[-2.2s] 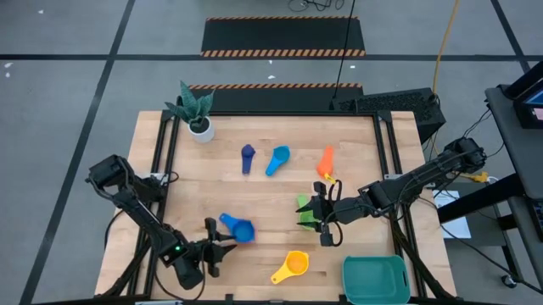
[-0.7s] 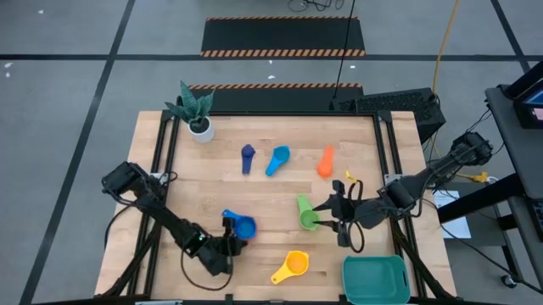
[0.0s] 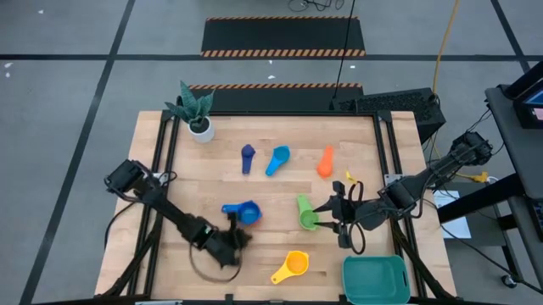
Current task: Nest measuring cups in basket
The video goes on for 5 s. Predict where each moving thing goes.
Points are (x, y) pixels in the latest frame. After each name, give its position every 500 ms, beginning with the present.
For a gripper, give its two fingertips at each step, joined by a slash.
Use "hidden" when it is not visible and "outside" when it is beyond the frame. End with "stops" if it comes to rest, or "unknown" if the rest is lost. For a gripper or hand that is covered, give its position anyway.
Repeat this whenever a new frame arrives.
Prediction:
yellow measuring cup: (292, 266) (292, 266) (292, 266) (292, 266) (293, 264) (293, 264) (294, 264) (294, 265) (284, 259) (270, 268) (271, 266)
robot's left gripper: (252, 239)/(252, 240) (254, 277)/(253, 277) (278, 285)/(275, 300) (283, 264)/(283, 287) (280, 249)/(283, 270) (278, 253)/(279, 274) (278, 254)/(280, 272) (279, 260)/(279, 268) (270, 252)/(271, 258) (265, 251)/(265, 251) (255, 249)/(255, 249)

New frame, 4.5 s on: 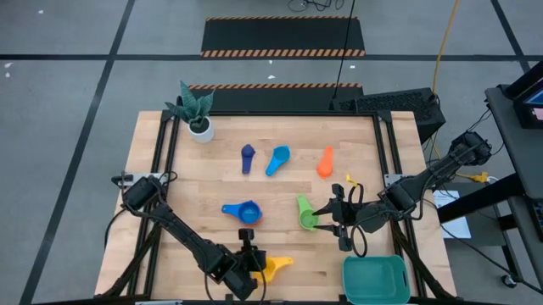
yellow measuring cup: (270, 268) (271, 266) (272, 265) (272, 265) (272, 265) (274, 258) (275, 257) (275, 256) (276, 253) stops
robot's left gripper: (265, 251)/(265, 251) (255, 249)/(255, 249) (259, 281)/(259, 284) (267, 284)/(264, 300) (270, 271)/(269, 278) (266, 263)/(266, 269) (256, 279)/(255, 286) (269, 275)/(266, 288) (269, 257)/(267, 270) (265, 249)/(266, 262) (262, 242)/(264, 254)

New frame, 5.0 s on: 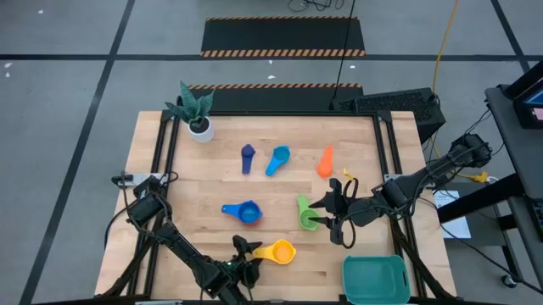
yellow measuring cup: (277, 252) (276, 252) (274, 252) (268, 237) (255, 218) (244, 208) stops
robot's left gripper: (262, 242)/(264, 254) (263, 237)/(265, 248) (264, 244)/(264, 244) (254, 222)/(254, 222) (236, 201)/(236, 201) (226, 196)/(226, 197) (225, 198)/(225, 199) (227, 199)/(228, 200) (227, 197)/(228, 198) (223, 197)/(224, 200) (215, 197)/(216, 201)

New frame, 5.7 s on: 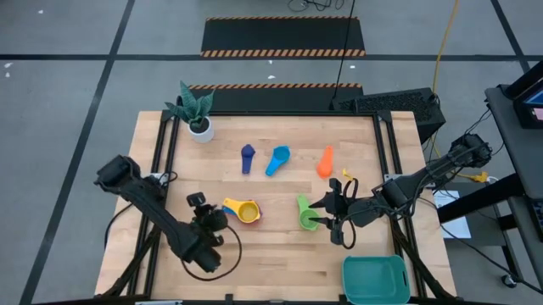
robot's left gripper: (217, 204)/(219, 209) (227, 199)/(228, 216) (230, 197)/(229, 217) (232, 196)/(231, 215) (231, 202)/(230, 214) (230, 203)/(231, 214) (229, 201)/(231, 220) (232, 189)/(235, 208) (243, 182)/(247, 202) (246, 181)/(249, 201) (249, 181)/(251, 202)
robot's right gripper: (309, 218)/(310, 208) (310, 220)/(310, 210) (310, 220)/(310, 210) (310, 220)/(310, 210) (310, 220)/(310, 210) (310, 220)/(310, 210) (309, 219)/(309, 208) (306, 210)/(307, 200) (303, 201)/(306, 192) (300, 197)/(303, 189) (300, 205)/(304, 199)

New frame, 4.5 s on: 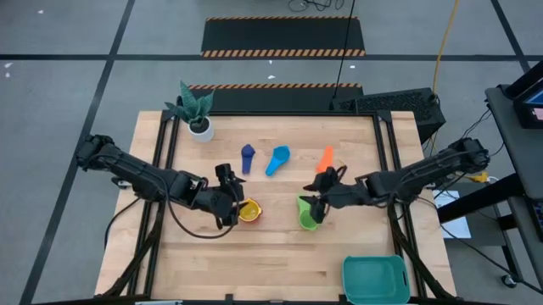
robot's left gripper: (246, 181)/(249, 201) (249, 181)/(251, 202) (250, 181)/(250, 202) (250, 179)/(251, 200) (254, 179)/(255, 200) (255, 179)/(255, 200) (256, 179)/(257, 200) (267, 184)/(268, 205) (286, 192)/(285, 212) (300, 201)/(296, 220) (300, 198)/(296, 217)
robot's right gripper: (300, 197)/(303, 189) (300, 205)/(304, 199) (300, 199)/(304, 192) (299, 199)/(303, 193) (297, 204)/(301, 196) (288, 217)/(291, 207) (288, 220)/(290, 208) (301, 218)/(302, 206) (318, 222)/(320, 209) (323, 227)/(326, 214) (329, 228)/(333, 220)

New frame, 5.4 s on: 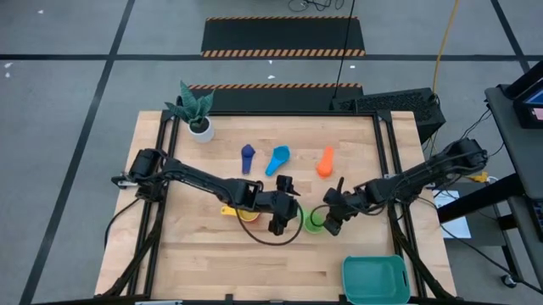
robot's left gripper: (300, 194)/(296, 213) (299, 194)/(296, 214) (298, 203)/(296, 222) (296, 207)/(298, 227) (298, 212)/(299, 231) (301, 213)/(301, 232) (295, 207)/(296, 225) (295, 204)/(296, 222) (295, 209)/(295, 228) stops
robot's right gripper: (324, 222)/(329, 216) (318, 212)/(321, 207) stops

